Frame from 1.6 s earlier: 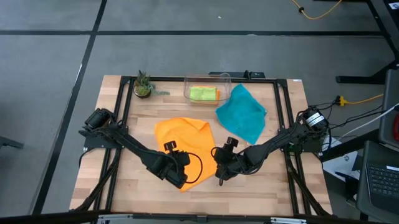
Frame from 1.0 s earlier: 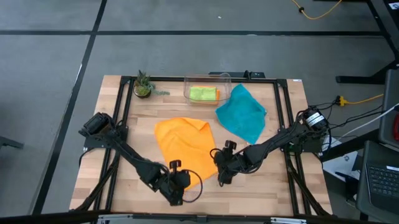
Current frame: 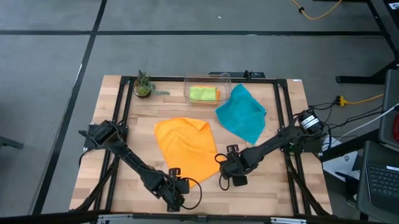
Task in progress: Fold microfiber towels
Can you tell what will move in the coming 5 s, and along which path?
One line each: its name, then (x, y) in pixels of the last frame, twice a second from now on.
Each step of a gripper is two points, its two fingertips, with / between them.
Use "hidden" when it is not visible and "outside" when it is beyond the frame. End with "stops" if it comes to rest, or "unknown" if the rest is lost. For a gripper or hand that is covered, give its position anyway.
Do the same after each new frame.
orange microfiber towel: (188, 151) (188, 151) (188, 152) (190, 152) (192, 153) (194, 153) (199, 174) (195, 149) (193, 125) (195, 150) (202, 154)
robot's left gripper: (183, 188)/(183, 196) (179, 187)/(179, 196) (181, 186)/(181, 192) (182, 188)/(182, 189) (180, 180)/(180, 180) (177, 167)/(177, 167) (174, 157)/(174, 157) (181, 138)/(181, 138) (182, 111)/(182, 111) (179, 148)/(179, 148) (177, 120)/(177, 120)
robot's right gripper: (232, 171)/(230, 162) (231, 170)/(230, 163) (231, 170)/(230, 164) (228, 166)/(228, 166) (225, 165)/(225, 165) (228, 156)/(228, 156) (229, 149)/(229, 149) (218, 126)/(218, 126) (215, 100)/(215, 100) (222, 151)/(222, 151) (215, 112)/(215, 112)

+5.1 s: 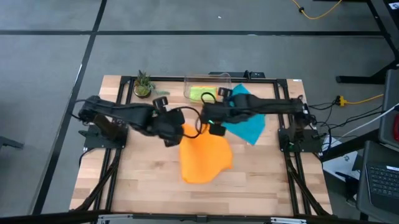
orange microfiber towel: (203, 153) (198, 145) (196, 142) (196, 144) (196, 146) (196, 147) (196, 147) (196, 147) (196, 147) (195, 149) (191, 160)
robot's left gripper: (176, 119)/(176, 119) (169, 109)/(169, 109) (170, 129)/(170, 129) (175, 151)/(175, 151) (172, 159)/(172, 159) (174, 167)/(174, 167) (175, 165)/(175, 168) (175, 160)/(176, 165) (170, 138)/(171, 143) (162, 144)/(164, 148) (173, 172)/(173, 176)
robot's right gripper: (214, 110)/(214, 110) (210, 102)/(210, 102) (218, 118)/(218, 118) (224, 137)/(224, 137) (225, 147)/(225, 147) (227, 153)/(226, 153) (228, 158)/(227, 155) (227, 161)/(227, 153) (226, 161)/(228, 154) (227, 163)/(229, 157) (227, 164)/(229, 157)

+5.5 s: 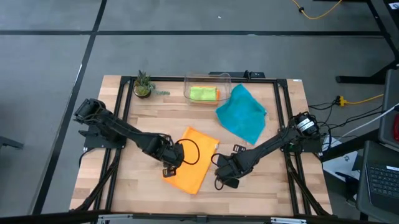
robot's left gripper: (174, 158)/(174, 162) (190, 153)/(189, 157) (194, 159)/(192, 162) (193, 157)/(194, 160) (189, 156)/(192, 158) (195, 153)/(196, 156) (192, 156)/(193, 160) (183, 160)/(183, 166) (182, 161)/(182, 167) (183, 159)/(183, 166) (189, 185)/(188, 193)
robot's right gripper: (231, 169)/(232, 162) (232, 175)/(235, 168) (233, 177)/(236, 170) (233, 178)/(235, 171) (232, 178)/(235, 171) (233, 178)/(236, 172) (231, 176)/(234, 170) (229, 174)/(231, 167) (228, 170)/(230, 163) (227, 171)/(229, 159) (226, 181)/(222, 169)

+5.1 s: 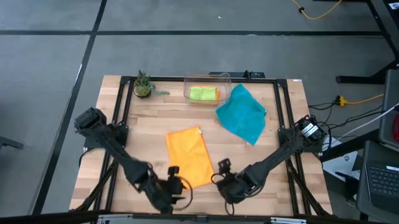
orange microfiber towel: (190, 158) (190, 158) (190, 158) (190, 158) (190, 158) (190, 158) (190, 159) (191, 160) (191, 162) (194, 169) (196, 175)
robot's left gripper: (187, 189)/(186, 197) (185, 188)/(184, 196) (185, 186)/(186, 194) (181, 185)/(182, 196) (180, 184)/(181, 196) (180, 185)/(181, 196) (181, 184)/(181, 195) (181, 186)/(181, 193) (183, 190)/(183, 190) (186, 196)/(186, 196) (193, 204)/(193, 204)
robot's right gripper: (223, 185)/(219, 173) (215, 187)/(210, 175) (215, 187)/(209, 175) (215, 187)/(210, 175) (216, 185)/(211, 173) (216, 185)/(212, 175) (215, 183)/(212, 177) (215, 182)/(213, 177) (214, 180)/(214, 180) (219, 183)/(219, 183) (224, 186)/(224, 186)

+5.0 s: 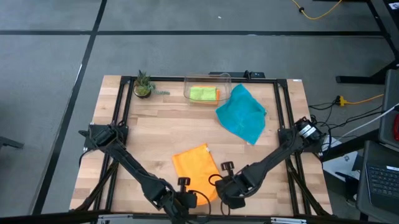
orange microfiber towel: (196, 175) (195, 171) (194, 166) (193, 163) (193, 162) (192, 162) (192, 162) (192, 162) (192, 162) (191, 159) (190, 155)
robot's left gripper: (193, 204)/(193, 204) (186, 185)/(186, 185) (182, 170)/(182, 170) (179, 167)/(179, 167) (180, 166)/(180, 167) (176, 160)/(177, 165) (176, 160)/(177, 165) (175, 160)/(177, 165) (174, 159)/(176, 164) (175, 168)/(176, 173) (174, 170)/(176, 175)
robot's right gripper: (224, 186)/(224, 186) (214, 166)/(214, 165) (208, 152)/(208, 151) (206, 149)/(206, 148) (206, 150)/(206, 148) (206, 150)/(206, 148) (206, 150)/(206, 148) (206, 153)/(206, 143) (204, 151)/(205, 141) (210, 166)/(211, 155) (210, 171)/(212, 160)

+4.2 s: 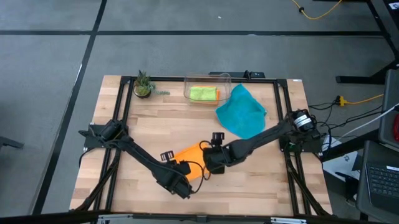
orange microfiber towel: (192, 162) (191, 158) (189, 154) (188, 151) (188, 151) (190, 152) (195, 154) stops
robot's left gripper: (174, 167)/(176, 172) (175, 169)/(176, 173) (175, 170)/(176, 175) (175, 170)/(176, 175) (170, 165)/(171, 170) (168, 157)/(169, 161) (183, 165)/(184, 170) (188, 173)/(188, 178) (189, 171)/(189, 180) stops
robot's right gripper: (209, 155)/(209, 145) (209, 171)/(210, 160) (210, 162)/(211, 151) (204, 141)/(206, 131) (228, 151)/(230, 140) (242, 163)/(243, 152) (248, 173)/(248, 160) (242, 180)/(240, 168) (227, 185)/(224, 173) (215, 176)/(211, 165) (211, 174)/(208, 164)

